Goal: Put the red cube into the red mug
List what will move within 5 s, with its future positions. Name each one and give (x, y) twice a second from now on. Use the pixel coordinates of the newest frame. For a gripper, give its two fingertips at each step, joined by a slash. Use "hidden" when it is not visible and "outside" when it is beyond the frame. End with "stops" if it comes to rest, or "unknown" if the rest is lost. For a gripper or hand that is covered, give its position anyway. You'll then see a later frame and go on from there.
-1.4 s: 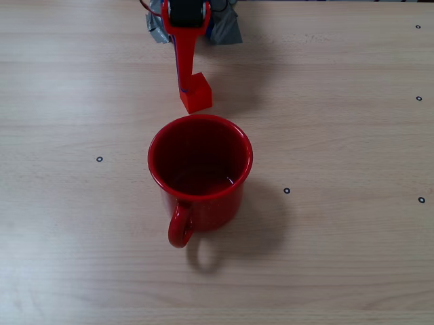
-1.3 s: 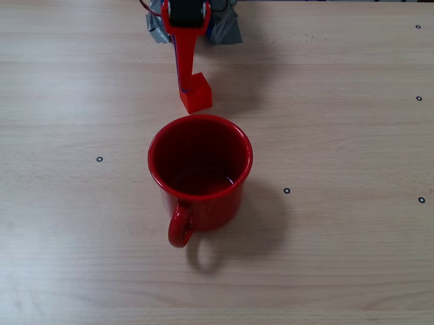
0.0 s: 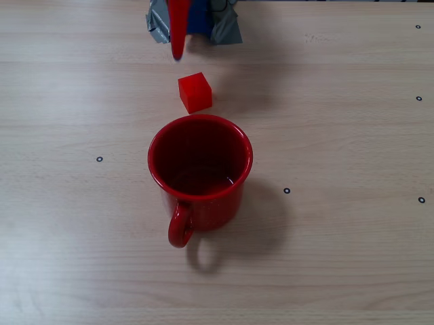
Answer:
red cube: (195, 93) (195, 93) (195, 93) (195, 93) (195, 93) (195, 93) (195, 93) (195, 93) (194, 91) (190, 81) (182, 56)
red and blue gripper: (178, 58)/(178, 60) (183, 17)/(183, 18) (185, 29)/(184, 29) (183, 50)/(182, 49) (189, 71)/(181, 61) (207, 92)/(183, 62) (215, 106)/(185, 72) (219, 113)/(188, 81) (214, 110)/(190, 82) (201, 96)/(186, 73) (191, 71)/(177, 47)

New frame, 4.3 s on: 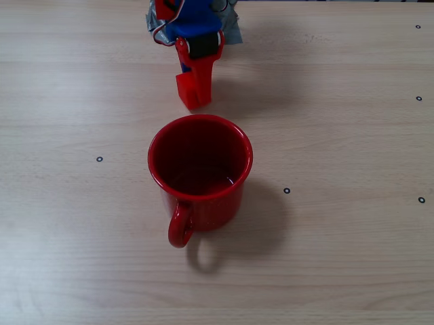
red cube: (193, 89) (185, 64) (176, 39) (173, 28) (194, 74) (210, 118) (215, 159) (218, 186) (218, 184) stops
red and blue gripper: (205, 104)/(189, 81) (194, 79)/(180, 55) (183, 55)/(171, 30) (180, 45)/(168, 18) (203, 92)/(190, 64) (219, 135)/(204, 102) (219, 167)/(202, 127) (214, 174)/(198, 135) (197, 130)/(188, 107) (180, 86)/(177, 80) (181, 77)/(181, 79)

